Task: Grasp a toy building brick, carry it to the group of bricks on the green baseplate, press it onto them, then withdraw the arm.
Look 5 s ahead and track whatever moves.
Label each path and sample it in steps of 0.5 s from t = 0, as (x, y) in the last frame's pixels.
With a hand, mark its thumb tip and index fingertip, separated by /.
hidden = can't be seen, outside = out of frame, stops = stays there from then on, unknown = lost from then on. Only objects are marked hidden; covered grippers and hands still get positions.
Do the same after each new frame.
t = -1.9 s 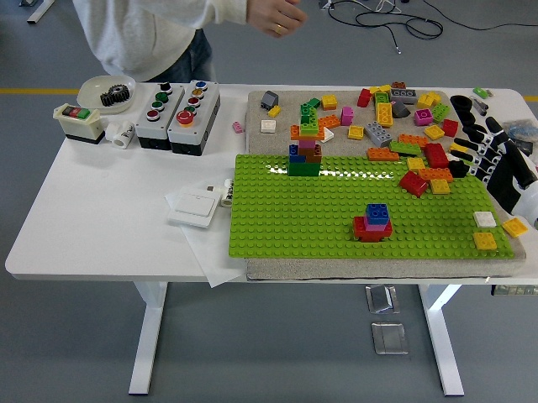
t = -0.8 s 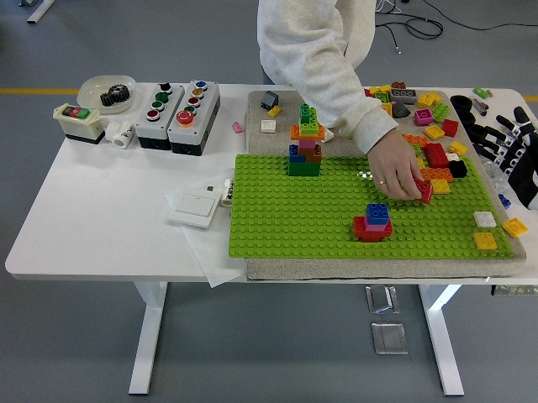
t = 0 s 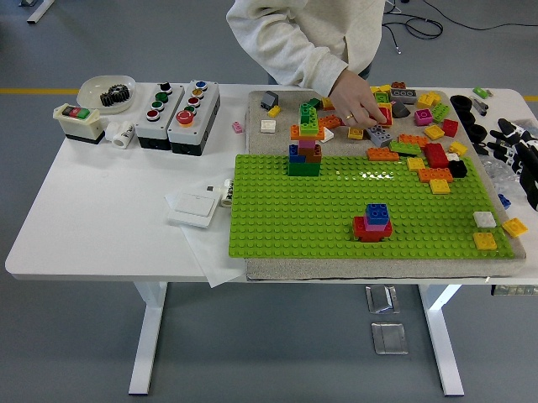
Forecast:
gray 2x4 toy brick: (377, 134) (378, 135) (418, 190) (434, 211) stops
red toy brick: (376, 116) hidden hidden (351, 102) stops
white and black robot hand: (502, 122)/(488, 145) (485, 139)/(494, 128) (485, 137)/(494, 127) (473, 150)/(486, 135) (446, 199)/(461, 155) (429, 225)/(431, 178) (425, 232)/(426, 188) (425, 226)/(431, 196) (427, 222)/(434, 200) (427, 219)/(435, 201) (426, 214)/(437, 198)
human hand on the left: (370, 107)/(386, 121) (370, 127)/(388, 127) (413, 180)/(431, 193) (377, 114)/(383, 127) (277, 57)/(271, 65) (221, 85)/(205, 87) stops
human hand on the right: outside (426, 61)/(430, 68) (426, 49)/(428, 53) (428, 65)/(430, 69) (414, 82)/(419, 86) (388, 73)/(393, 76) (382, 69)/(388, 72) (384, 67)/(388, 70) (384, 66)/(387, 70) (383, 68)/(387, 72) (401, 72)/(412, 77)

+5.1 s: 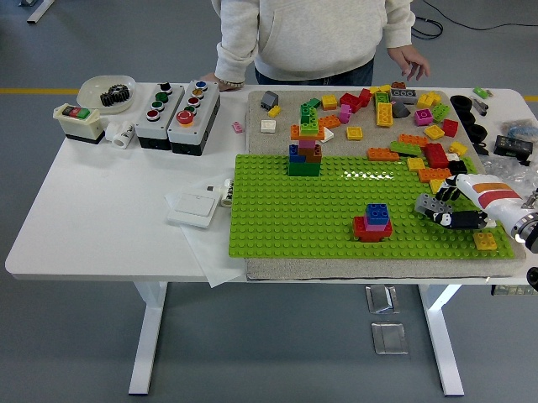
gray 2x4 toy brick: (433, 207) (435, 201) (433, 181) (390, 191) (377, 201) (375, 205) (379, 205) (380, 207) stops
white and black robot hand: (426, 212)/(437, 197) (429, 204)/(440, 191) (426, 186)/(438, 174) (385, 197)/(391, 179) (372, 209)/(376, 188) (369, 213)/(373, 193) (371, 213)/(376, 193) stops
human hand on the right: (405, 72)/(418, 78) (395, 86)/(414, 89) stops

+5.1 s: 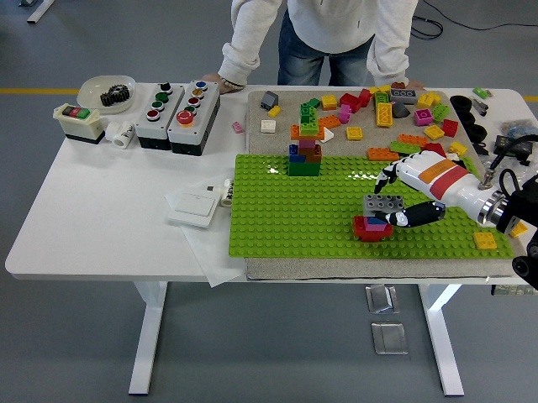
white and black robot hand: (375, 214)/(376, 192) (374, 214)/(374, 188) (375, 211)/(374, 182) (377, 207)/(378, 179) (376, 223)/(375, 199) (372, 230)/(370, 206) (372, 231)/(371, 210) (373, 234)/(372, 212) (373, 236)/(372, 215) stops

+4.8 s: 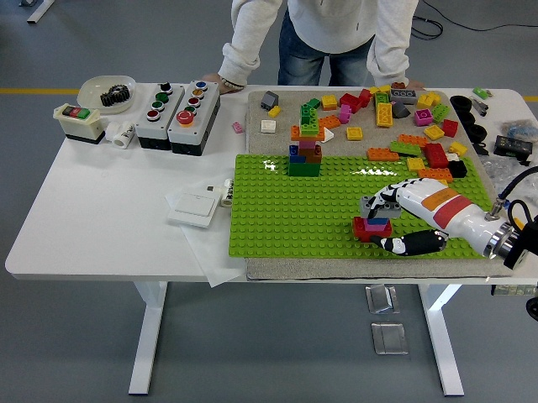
white and black robot hand: (371, 238)/(370, 217) (371, 238)/(372, 219) (372, 238)/(373, 220) (372, 239)/(372, 221) (370, 240)/(372, 222) (370, 234)/(371, 215) (374, 216)/(375, 195) (408, 166)/(412, 143) (450, 133)/(456, 118) (489, 125)/(486, 109) (515, 131)/(497, 107)
human hand on the left: (221, 92)/(202, 91) (221, 92)/(202, 91) (221, 92)/(202, 91) (223, 85)/(203, 88) (156, 32)/(148, 37) (66, 76)/(56, 82) outside outside outside outside outside
human hand on the right: (395, 86)/(414, 90) (395, 86)/(414, 90) (395, 86)/(414, 90) (395, 86)/(415, 90) (332, 59)/(340, 60) outside outside outside outside outside outside

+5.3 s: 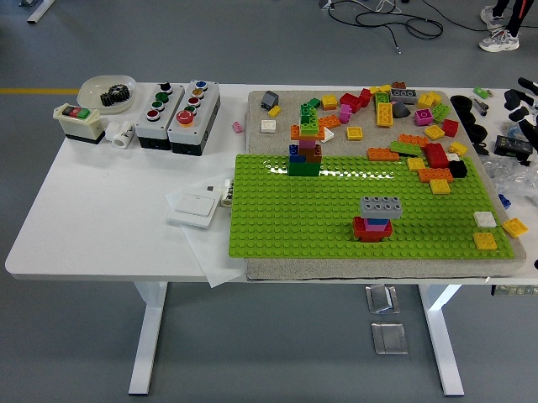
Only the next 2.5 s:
white and black robot hand: (521, 123)/(509, 101) (515, 123)/(503, 97) (508, 133)/(494, 106) (494, 138)/(483, 116) (469, 134)/(475, 125) (454, 159)/(468, 145)

